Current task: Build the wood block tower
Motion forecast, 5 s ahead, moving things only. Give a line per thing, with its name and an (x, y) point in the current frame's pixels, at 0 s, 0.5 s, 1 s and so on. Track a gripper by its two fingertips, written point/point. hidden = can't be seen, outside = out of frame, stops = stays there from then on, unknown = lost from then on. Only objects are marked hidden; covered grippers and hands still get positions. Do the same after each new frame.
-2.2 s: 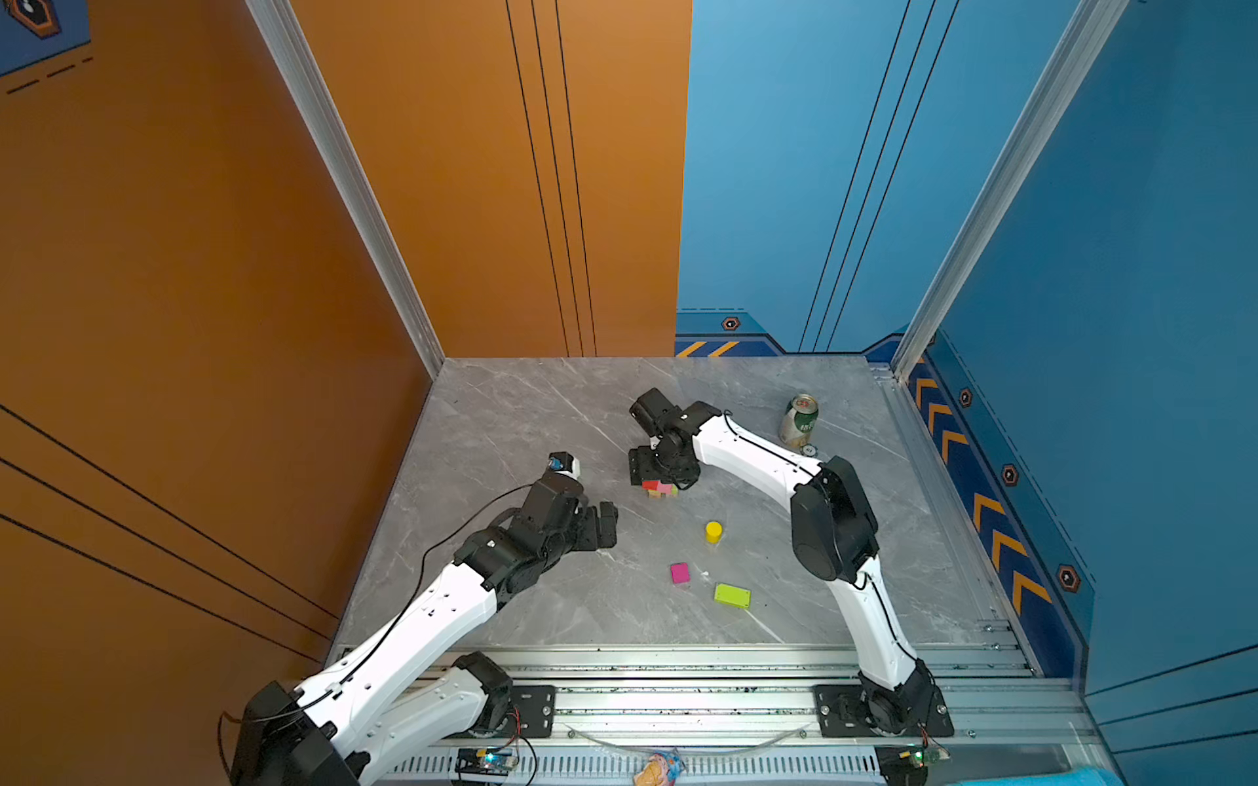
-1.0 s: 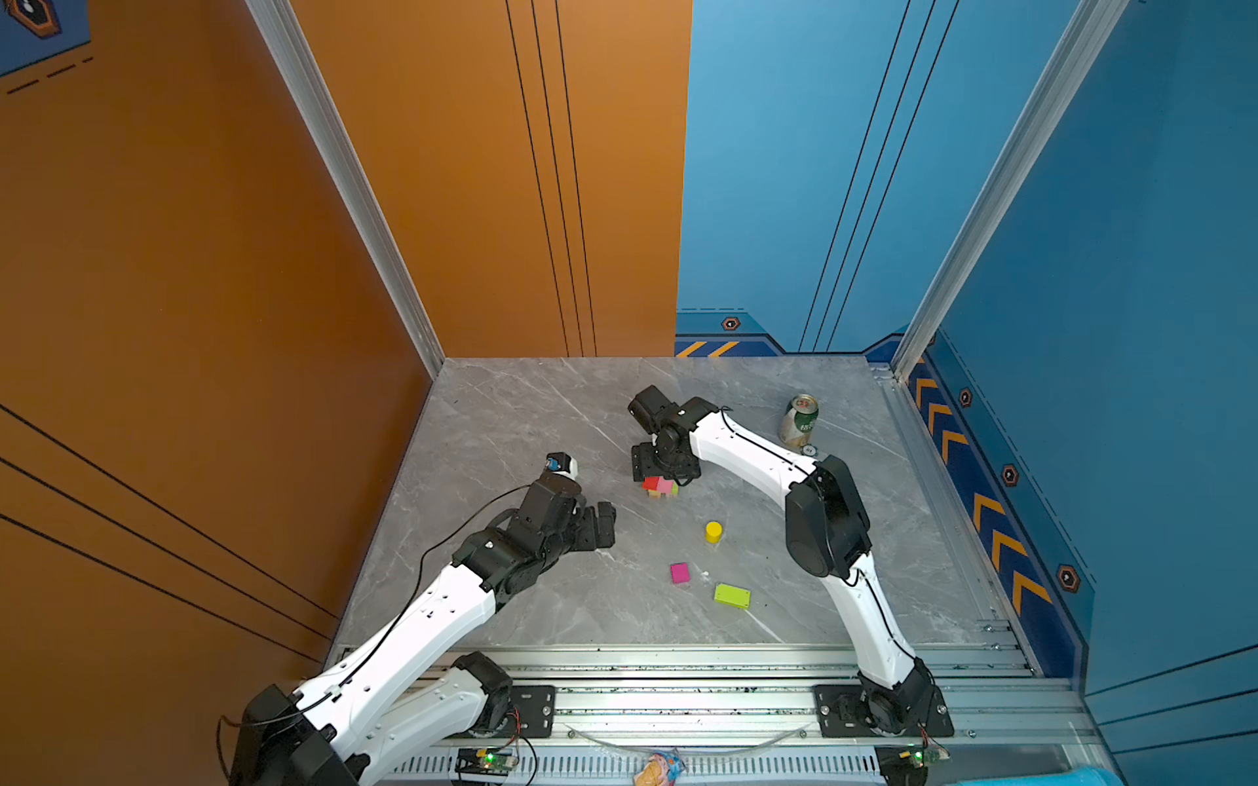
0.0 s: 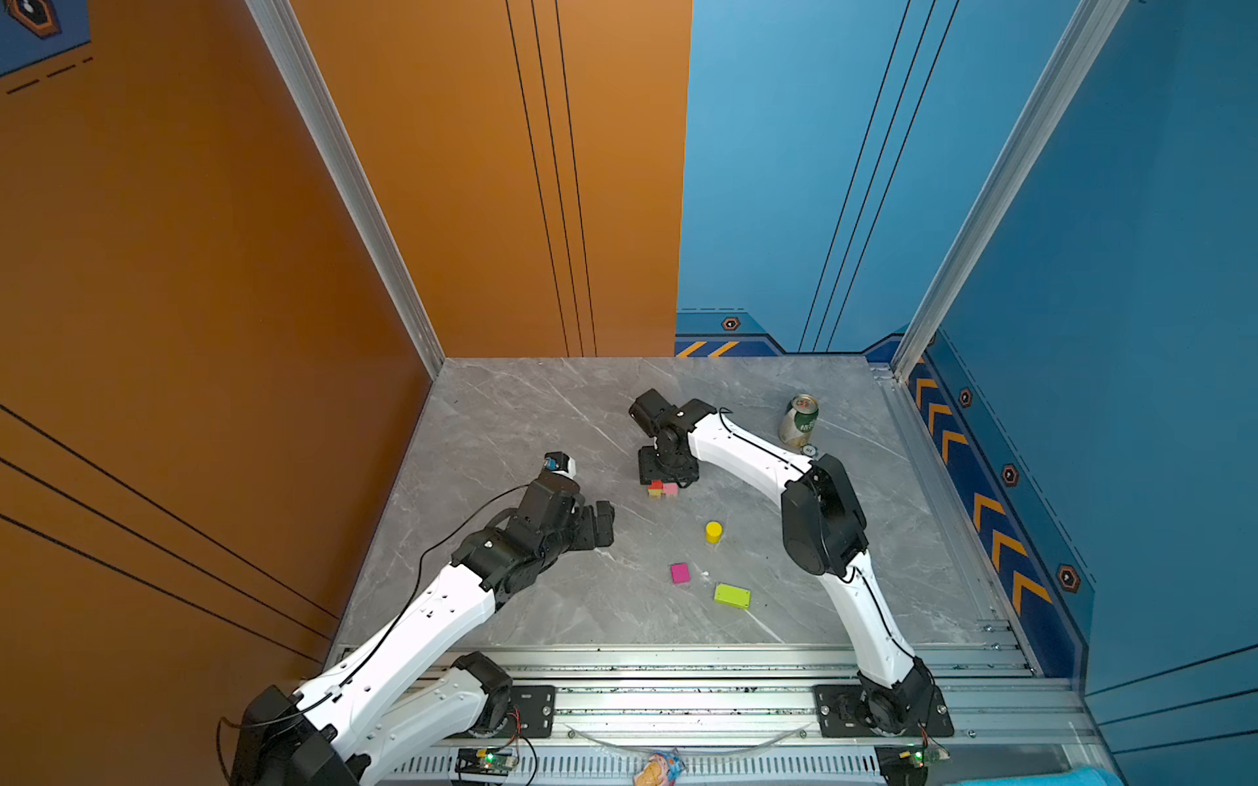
robot's left gripper: (563, 514)/(612, 512) (563, 514)/(613, 512) (563, 518)/(612, 516) (568, 544)/(618, 545) stops
robot's right gripper: (647, 478)/(678, 477) (646, 478)/(680, 477) (643, 464)/(685, 460) (642, 508)/(686, 499) (630, 508)/(676, 499) (631, 518)/(677, 510) (626, 509)/(672, 502) (623, 501)/(669, 495) (621, 499)/(667, 493) (620, 501)/(666, 495) (641, 493)/(690, 484)

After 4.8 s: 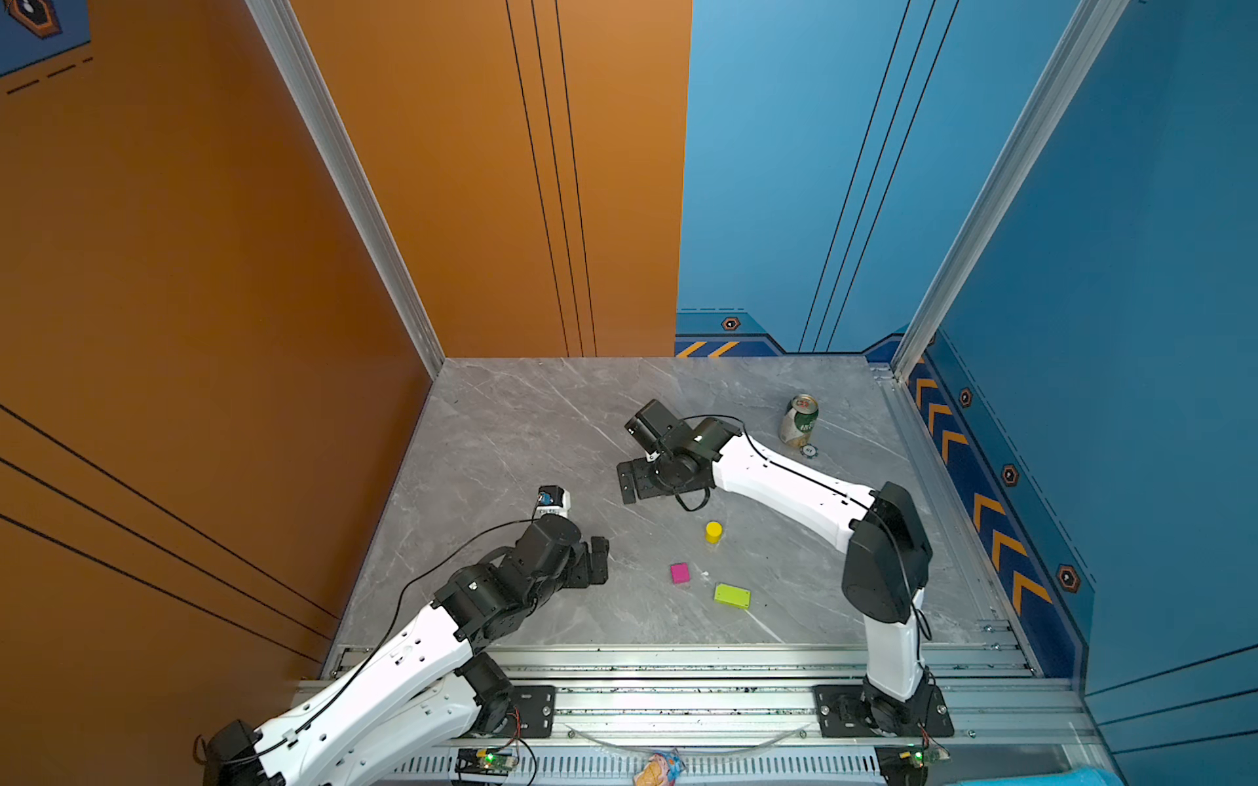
robot's left gripper: (556, 546)/(607, 545) (579, 554)/(631, 561) (611, 567)/(664, 584) (622, 564)/(675, 584) (606, 553)/(656, 570) (584, 554)/(634, 566) (573, 556)/(623, 565) stops
robot's right gripper: (624, 489)/(673, 480) (683, 513)/(734, 504) (741, 536)/(794, 535) (762, 557)/(815, 564) (741, 575)/(794, 582) (712, 579)/(764, 585) (702, 584)/(753, 589) (709, 589)/(757, 595) stops

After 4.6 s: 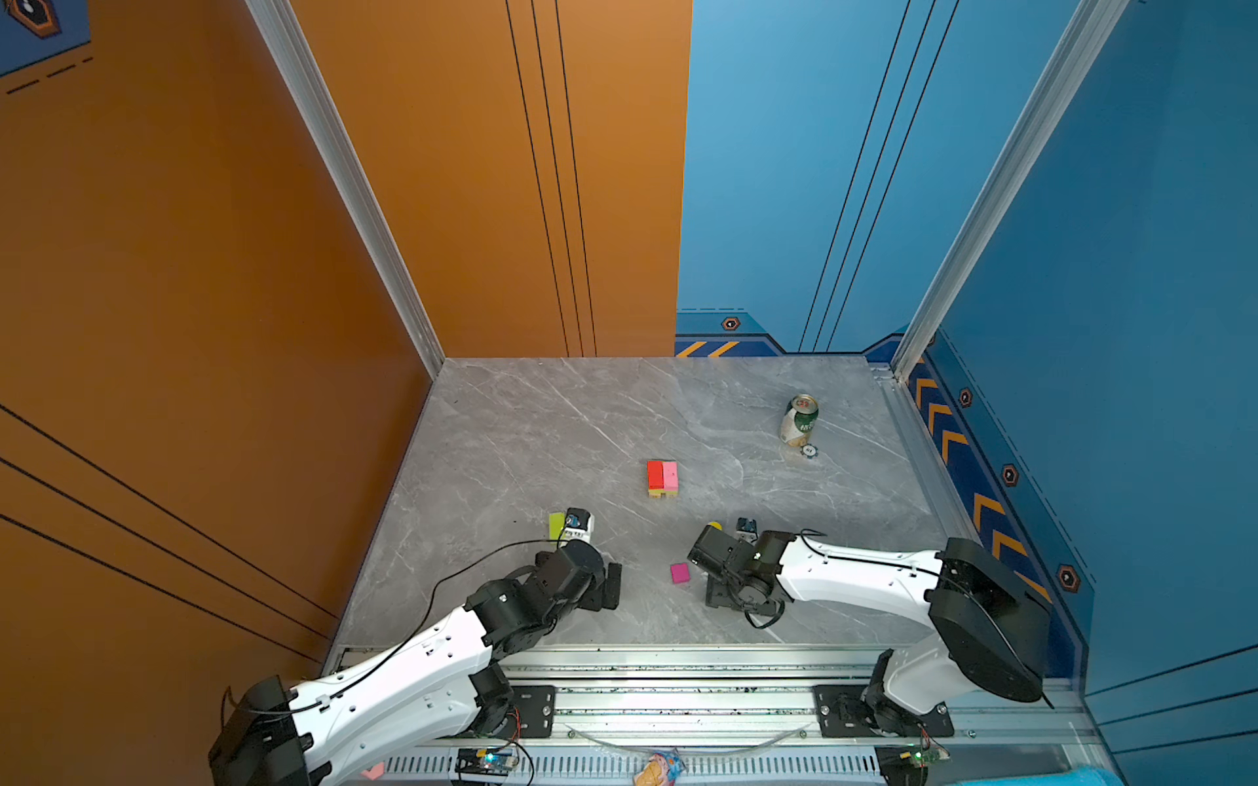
robot's left gripper: (570, 560)/(620, 569) (568, 560)/(618, 568) (565, 560)/(615, 568) (557, 556)/(608, 560) (550, 545)/(601, 545) (552, 541)/(602, 538) stops
robot's right gripper: (716, 593)/(752, 600) (716, 595)/(749, 601) (711, 589)/(744, 593) (698, 539)/(730, 541) (671, 486)/(701, 486) (652, 468)/(680, 467) stops

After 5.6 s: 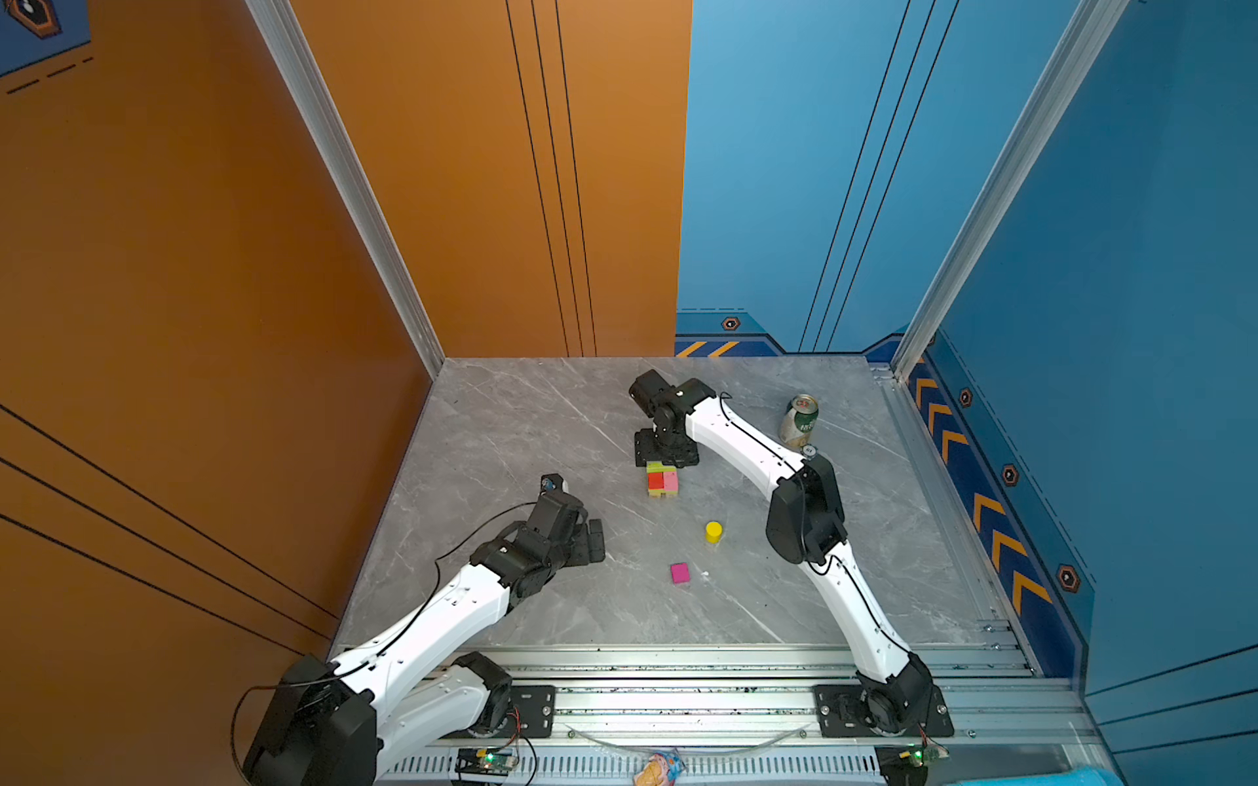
lime green block: hidden hidden hidden (556, 527) hidden hidden (581, 529) (615, 532) (651, 536) stops
robot's left gripper: (551, 537)/(600, 532) (550, 536)/(599, 531) (532, 547)/(583, 537) (525, 555)/(575, 539) (526, 545)/(573, 528) (539, 532)/(582, 520) (572, 525)/(601, 520) (612, 524)/(638, 526) (652, 530)/(681, 539) (650, 513)/(684, 524) (581, 523)/(622, 523)
robot's right gripper: (643, 463)/(678, 462) (638, 460)/(683, 458) (668, 478)/(717, 474) (713, 529)/(763, 524) (734, 546)/(781, 543) (737, 548)/(783, 547) (741, 545)/(787, 547) (746, 545)/(791, 547) (750, 547)/(796, 549) (753, 552)/(800, 553) (726, 543)/(774, 537)

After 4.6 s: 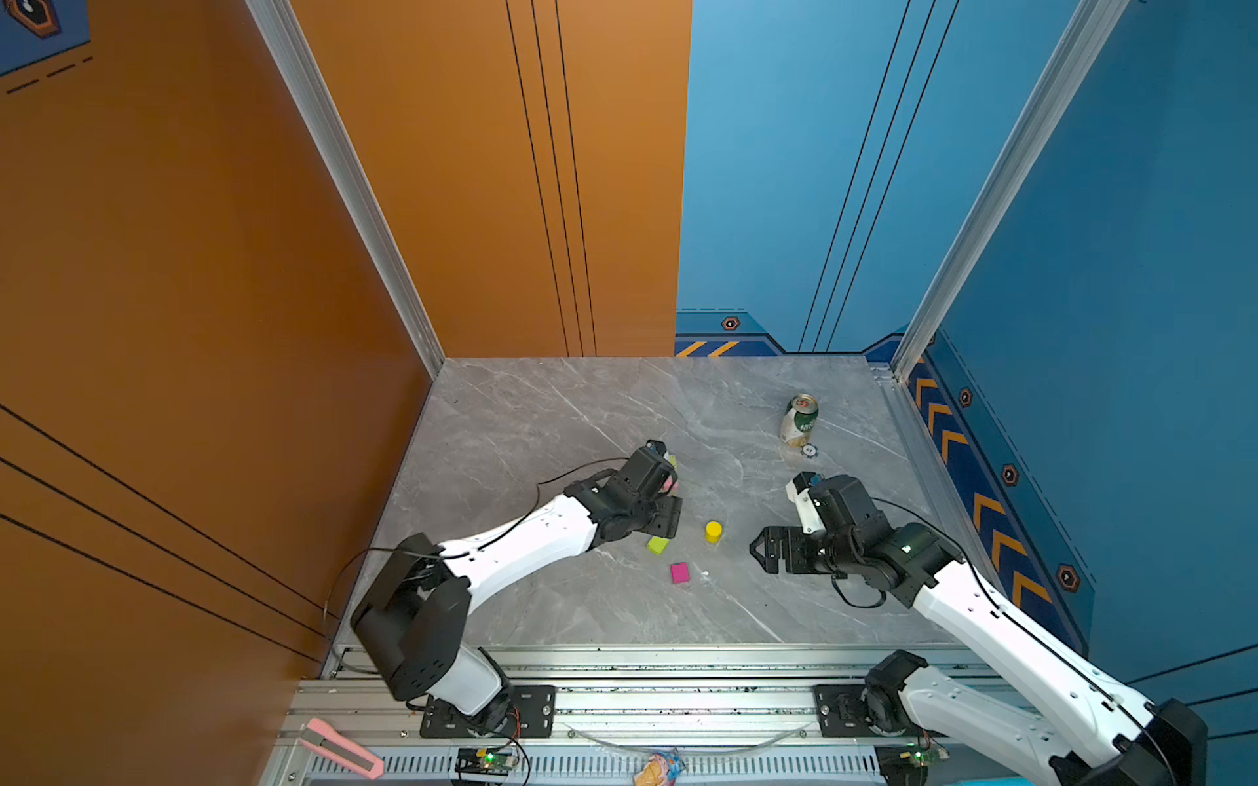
robot's left gripper: (641, 504)/(677, 514) (569, 534)/(612, 532) (550, 571)/(599, 564) (551, 580)/(599, 572) (550, 585)/(597, 576) (549, 586)/(597, 578) (549, 586)/(597, 578) (550, 585)/(596, 576) (549, 585)/(596, 577) (551, 573)/(599, 566) (552, 568)/(599, 560)
robot's right gripper: (751, 550)/(798, 551) (714, 541)/(762, 533) (664, 536)/(708, 517) (646, 542)/(685, 521) (643, 546)/(678, 523) (644, 553)/(676, 528) (647, 555)/(674, 530) (653, 551)/(674, 531) (653, 547)/(677, 530) (658, 509)/(686, 498) (651, 478)/(680, 471)

